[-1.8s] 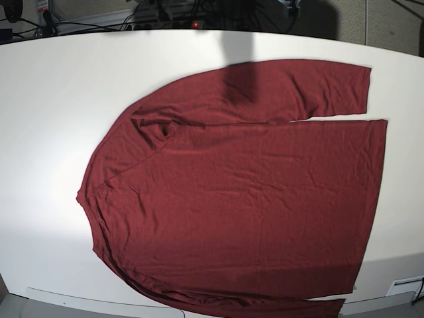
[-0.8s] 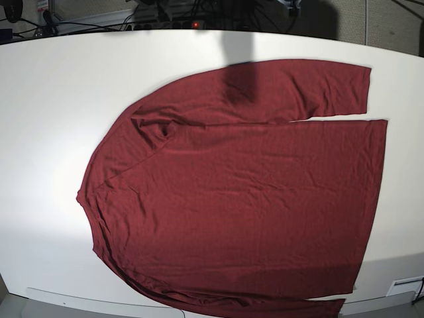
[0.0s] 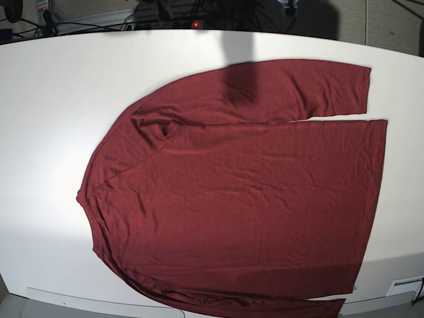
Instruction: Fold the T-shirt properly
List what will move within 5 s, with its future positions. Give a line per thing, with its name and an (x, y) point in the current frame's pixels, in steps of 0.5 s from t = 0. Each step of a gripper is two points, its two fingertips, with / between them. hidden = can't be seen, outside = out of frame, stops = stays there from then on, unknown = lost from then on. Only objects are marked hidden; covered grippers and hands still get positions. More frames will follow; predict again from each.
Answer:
robot's left gripper: outside outside outside outside (335, 26)/(324, 16) (338, 70)/(330, 58) (354, 70)/(348, 59) (355, 67)/(352, 58) (350, 54)/(350, 54) (344, 44)/(344, 43) (343, 44)/(343, 43)
robot's right gripper: outside outside outside outside outside (134, 2)/(124, 19) (127, 29)/(116, 45) (117, 43)/(105, 59) (115, 46)/(104, 61) (128, 55)/(120, 71) (124, 77)/(118, 93)

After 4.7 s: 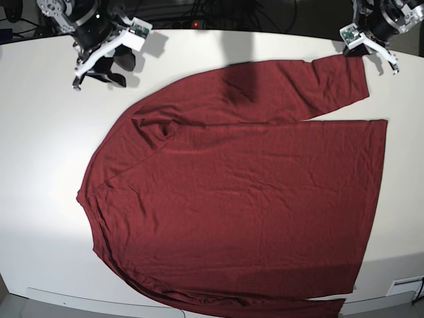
dark red long-sleeved T-shirt: (237, 192) (237, 192) (237, 192) (237, 192) (237, 193) (235, 198) (234, 205) (235, 205) (235, 205) (235, 205) (234, 210)
robot's left gripper: (343, 44)/(343, 43) (343, 44)/(343, 44) (343, 45)/(343, 45) (343, 45)/(343, 45) (343, 45)/(343, 45) (350, 78)/(350, 77) (374, 135)/(374, 135) (366, 119)/(358, 111) (357, 91)/(349, 78) (340, 90)/(334, 77) (348, 91)/(347, 90)
robot's right gripper: (131, 61)/(124, 78) (132, 85)/(126, 102) (143, 80)/(139, 96) (136, 87)/(133, 104) (144, 89)/(144, 92) (136, 117)/(136, 118) (145, 143)/(145, 143) (152, 146)/(151, 146) stops

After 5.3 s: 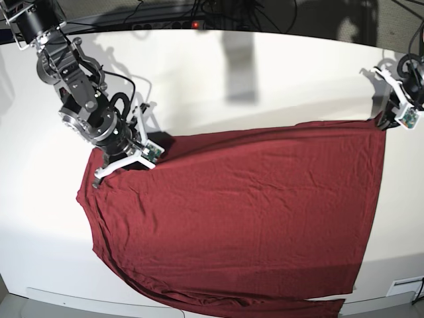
robot's left gripper: (380, 126)/(379, 126) (379, 149)/(378, 149) (382, 152)/(382, 152) (393, 155)/(380, 149) (385, 127)/(375, 117) (357, 122)/(351, 109) (372, 120)/(367, 109) (364, 129)/(359, 119) (358, 118)/(358, 117) stops
robot's right gripper: (147, 164)/(147, 164) (149, 168)/(149, 168) (153, 177)/(153, 177) (158, 169)/(148, 184) (151, 174)/(141, 188) (143, 168)/(134, 182) (148, 166)/(138, 181) (144, 160)/(135, 175) (144, 156)/(135, 171) (120, 142)/(113, 157) (121, 136)/(116, 150)

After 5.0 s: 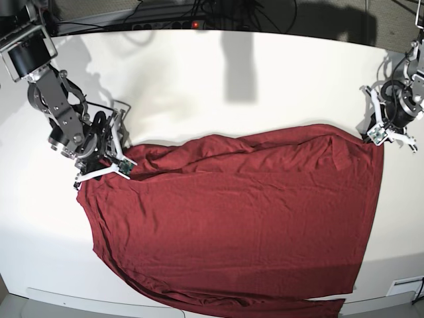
robot's left gripper: (357, 118)/(357, 117) (355, 119)/(355, 118) (361, 90)/(361, 90) (383, 121)/(382, 120) (396, 154)/(396, 154) (376, 151)/(376, 150) (378, 152)/(378, 151) (381, 160)/(381, 160) (394, 168)/(384, 166) (348, 160)/(347, 160) (365, 152)/(365, 152)
robot's right gripper: (121, 136)/(116, 150) (119, 143)/(119, 144) (99, 118)/(99, 119) (92, 145)/(92, 146) (108, 165)/(108, 166) (103, 175)/(103, 176) (99, 172)/(98, 173) (98, 176)/(97, 177) (98, 188)/(90, 195) (105, 197)/(105, 197) (118, 190)/(118, 190)

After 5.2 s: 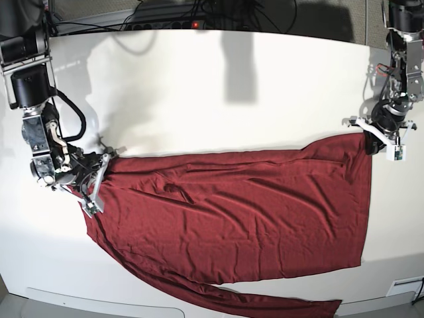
dark red long-sleeved T-shirt: (233, 217) (232, 218) (232, 219) (233, 217) (229, 205) (228, 184) (216, 158) (212, 143) (220, 140) stops
robot's left gripper: (367, 151)/(367, 151) (352, 162)/(352, 162) (328, 168)/(328, 168) (344, 145)/(344, 145) (344, 116)/(344, 116) (341, 87)/(341, 87) (339, 57)/(338, 57) (344, 47)/(344, 47) (355, 46)/(355, 46) (356, 55)/(356, 55) (386, 83)/(385, 83)
robot's right gripper: (112, 182)/(111, 182) (106, 178)/(106, 178) (106, 177)/(106, 177) (106, 162)/(106, 162) (110, 123)/(110, 123) (117, 95)/(117, 95) (83, 67)/(83, 67) (93, 49)/(92, 50) (100, 43)/(100, 43) (100, 47)/(100, 47) (88, 77)/(87, 78)

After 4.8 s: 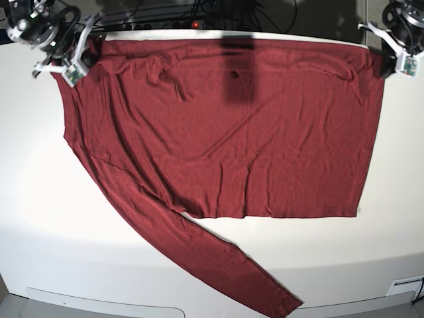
robot's left gripper: (381, 75)/(381, 75) (402, 127)/(391, 124) (388, 188)/(379, 188) (367, 206)/(358, 204) (365, 208)/(357, 206) (355, 196)/(347, 194) (349, 197)/(349, 197) (354, 197)/(354, 197) (350, 195)/(349, 195) (351, 190)/(350, 190) (351, 190)/(351, 190)
robot's right gripper: (95, 62)/(95, 63) (93, 99)/(81, 110) (91, 111)/(77, 122) (88, 105)/(75, 116) (88, 104)/(74, 115) (88, 104)/(74, 115) (89, 106)/(75, 116) (86, 164)/(72, 172) (115, 210)/(103, 216) (128, 203)/(116, 209) (120, 203)/(120, 204)

